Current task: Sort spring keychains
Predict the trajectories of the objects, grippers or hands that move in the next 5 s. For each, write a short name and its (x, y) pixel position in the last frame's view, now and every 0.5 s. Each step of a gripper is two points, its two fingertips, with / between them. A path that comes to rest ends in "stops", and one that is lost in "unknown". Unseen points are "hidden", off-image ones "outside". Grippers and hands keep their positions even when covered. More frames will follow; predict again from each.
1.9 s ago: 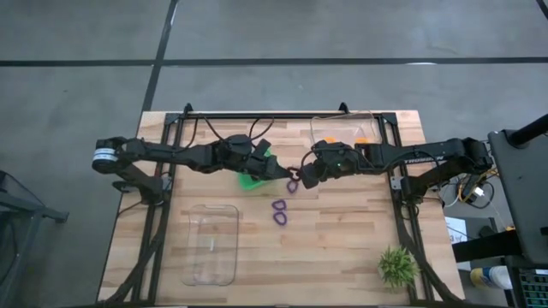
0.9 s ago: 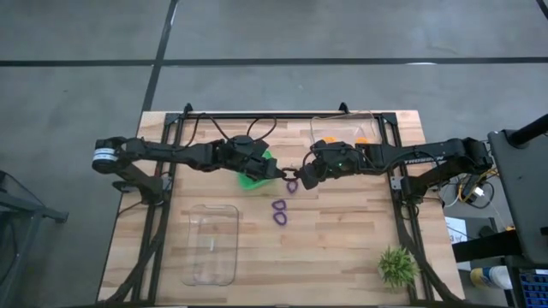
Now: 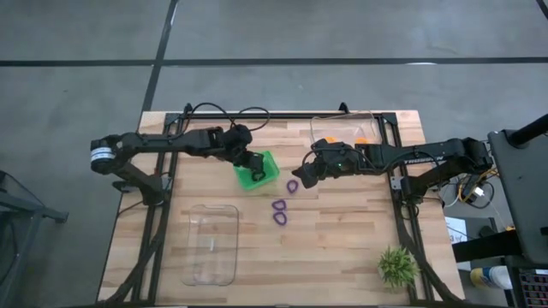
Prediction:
left gripper: (258, 171)/(256, 173) (259, 171)/(258, 173) (260, 171)/(259, 173) (266, 169)/(261, 173) (272, 166)/(264, 174) (270, 161)/(265, 167) (267, 155)/(265, 158) (265, 153)/(265, 155) stops
right gripper: (292, 171)/(293, 174) (291, 169)/(292, 172) (292, 170)/(293, 173) (293, 172)/(294, 175) (294, 173)/(296, 177) (291, 175)/(294, 180) (287, 176)/(291, 183) (285, 180)/(293, 185) (286, 181)/(295, 185) (289, 181)/(293, 184) (289, 180)/(291, 182)

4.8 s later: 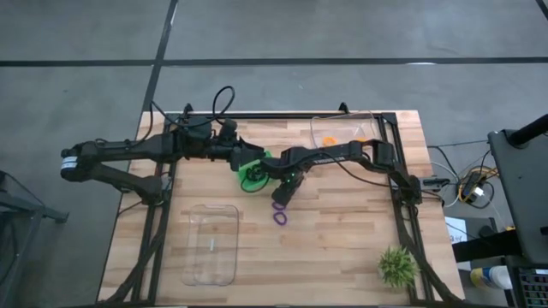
purple spring ring: hidden hidden (281, 163) (271, 136) (270, 135) (265, 137) stops
left gripper: (265, 153)/(265, 155) (262, 148)/(262, 152) (251, 136)/(250, 141) (243, 126)/(240, 132) (257, 130)/(255, 136) (262, 130)/(260, 137) (263, 131)/(261, 138) (262, 133)/(260, 139) (263, 133)/(261, 137) stops
right gripper: (290, 181)/(292, 183) (287, 178)/(289, 180) (282, 167)/(283, 169) (271, 142)/(271, 145) (269, 141)/(269, 143) (264, 144)/(264, 146) (260, 146)/(260, 148) stops

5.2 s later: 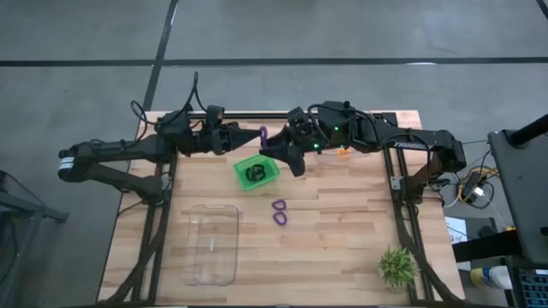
purple spring ring: (264, 136) (265, 135) (259, 141) (237, 191) (218, 224) (216, 234) (220, 239) stops
left gripper: (261, 132)/(261, 133) (259, 136)/(259, 138) (253, 138)/(253, 139) (232, 186)/(231, 188) (215, 219)/(213, 220) (215, 229)/(213, 231) (218, 222)/(215, 225) (217, 192)/(214, 198) (216, 162)/(213, 171) (214, 147)/(210, 157) (216, 147)/(212, 158)
right gripper: (261, 143)/(259, 151) (263, 129)/(259, 149) (268, 124)/(265, 145) (270, 127)/(266, 147) (270, 129)/(266, 148) (270, 131)/(265, 150) (272, 140)/(267, 157) (272, 157)/(272, 170) (273, 174)/(277, 184) (273, 193)/(281, 200) (273, 203)/(283, 210)

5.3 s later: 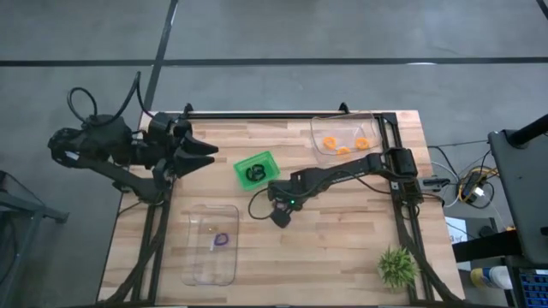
left gripper: (218, 149)/(215, 159) (221, 150)/(217, 161) (222, 151)/(218, 161) (222, 151)/(218, 161) (223, 151)/(220, 161) (232, 151)/(232, 160) (241, 151)/(244, 160) (250, 153)/(250, 167) (254, 151)/(258, 162) (256, 151)/(262, 158) (258, 156)/(262, 162)
right gripper: (274, 205)/(283, 212) (274, 200)/(283, 207) (276, 201)/(283, 206) (278, 203)/(282, 206) (279, 201)/(281, 203) (278, 183)/(280, 185) (277, 165)/(279, 167) (275, 149)/(276, 152) (272, 149)/(273, 151) (269, 150)/(270, 153) (269, 152)/(268, 156)

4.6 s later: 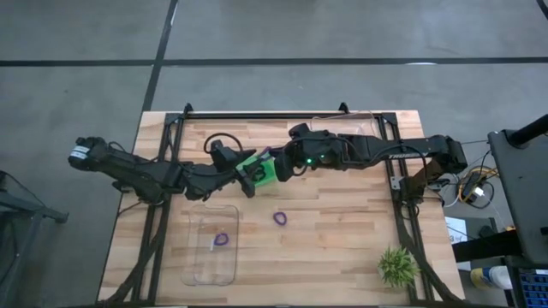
purple spring ring: (265, 154) (264, 160) (263, 166) (258, 176) (236, 200) (216, 228) hidden hidden hidden (212, 252) (212, 252)
left gripper: (256, 151)/(262, 158) (259, 158)/(263, 163) (262, 165)/(263, 169) (259, 175)/(259, 177) (236, 198)/(235, 200) (216, 223)/(214, 225) (214, 237)/(212, 238) (214, 244)/(212, 246) (218, 245)/(212, 248) (226, 242)/(215, 246) (250, 212)/(236, 218)
right gripper: (269, 151)/(270, 153) (269, 153)/(267, 157) (268, 155)/(265, 160) (268, 156)/(263, 163) (269, 153)/(261, 164) (270, 151)/(262, 163) (270, 151)/(262, 163) (271, 152)/(264, 164) (275, 154)/(268, 165) (281, 158)/(273, 169) (287, 172)/(279, 180)

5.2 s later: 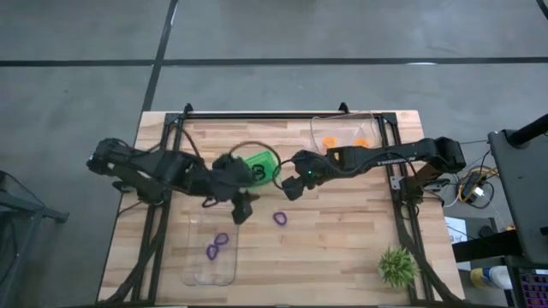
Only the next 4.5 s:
purple spring ring: (280, 218) (280, 218) hidden hidden hidden hidden hidden (278, 156) (274, 148) (272, 149)
left gripper: (260, 196)/(247, 202) (257, 149)/(261, 163) (256, 145)/(261, 159) (256, 141)/(261, 155) (255, 138)/(261, 151) (255, 139)/(261, 152) (254, 139)/(260, 153) (255, 140)/(261, 153) (260, 148)/(266, 159) (265, 146)/(270, 157)
right gripper: (289, 177)/(282, 184) (277, 198)/(287, 204) (279, 203)/(286, 208) (280, 208)/(285, 212) (281, 214)/(283, 216) (281, 201)/(283, 202) (282, 183)/(283, 185) (282, 152)/(283, 155) (278, 144)/(279, 146) (276, 143)/(277, 146)

